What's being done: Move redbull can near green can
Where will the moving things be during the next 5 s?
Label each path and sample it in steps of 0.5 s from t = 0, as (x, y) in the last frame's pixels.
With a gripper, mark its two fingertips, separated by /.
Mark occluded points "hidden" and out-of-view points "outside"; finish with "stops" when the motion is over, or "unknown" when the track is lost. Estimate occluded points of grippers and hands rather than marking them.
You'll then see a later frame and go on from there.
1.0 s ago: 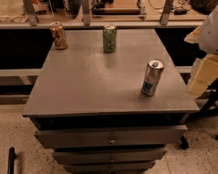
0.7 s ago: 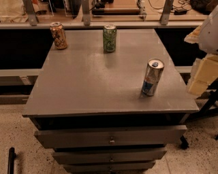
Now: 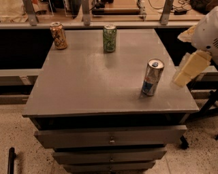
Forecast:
silver and blue Red Bull can: (153, 77) (153, 77) (153, 77) (153, 77) (153, 77) (153, 75) (155, 70) (156, 59) (157, 37) (147, 28) (136, 26)
robot gripper with yellow fingers: (175, 86)/(179, 37) (161, 77)/(171, 36) (151, 73)/(163, 38) (149, 78)/(162, 43) (146, 77)/(155, 51) (146, 72)/(150, 57) (147, 65)/(152, 51) (148, 53)/(153, 40) (149, 31)/(153, 20) (140, 19)/(145, 10) (129, 18)/(134, 8)

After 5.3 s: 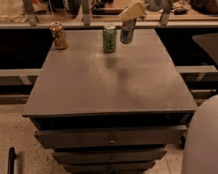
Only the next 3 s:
silver and blue Red Bull can: (128, 25) (126, 32) (125, 38) (124, 42) (122, 45) stops
robot gripper with yellow fingers: (121, 16)/(127, 7) (118, 24)/(124, 15) (117, 31)/(122, 21) (116, 34)/(122, 25) (114, 37)/(121, 28) (114, 43)/(127, 20) (121, 43)/(134, 18)

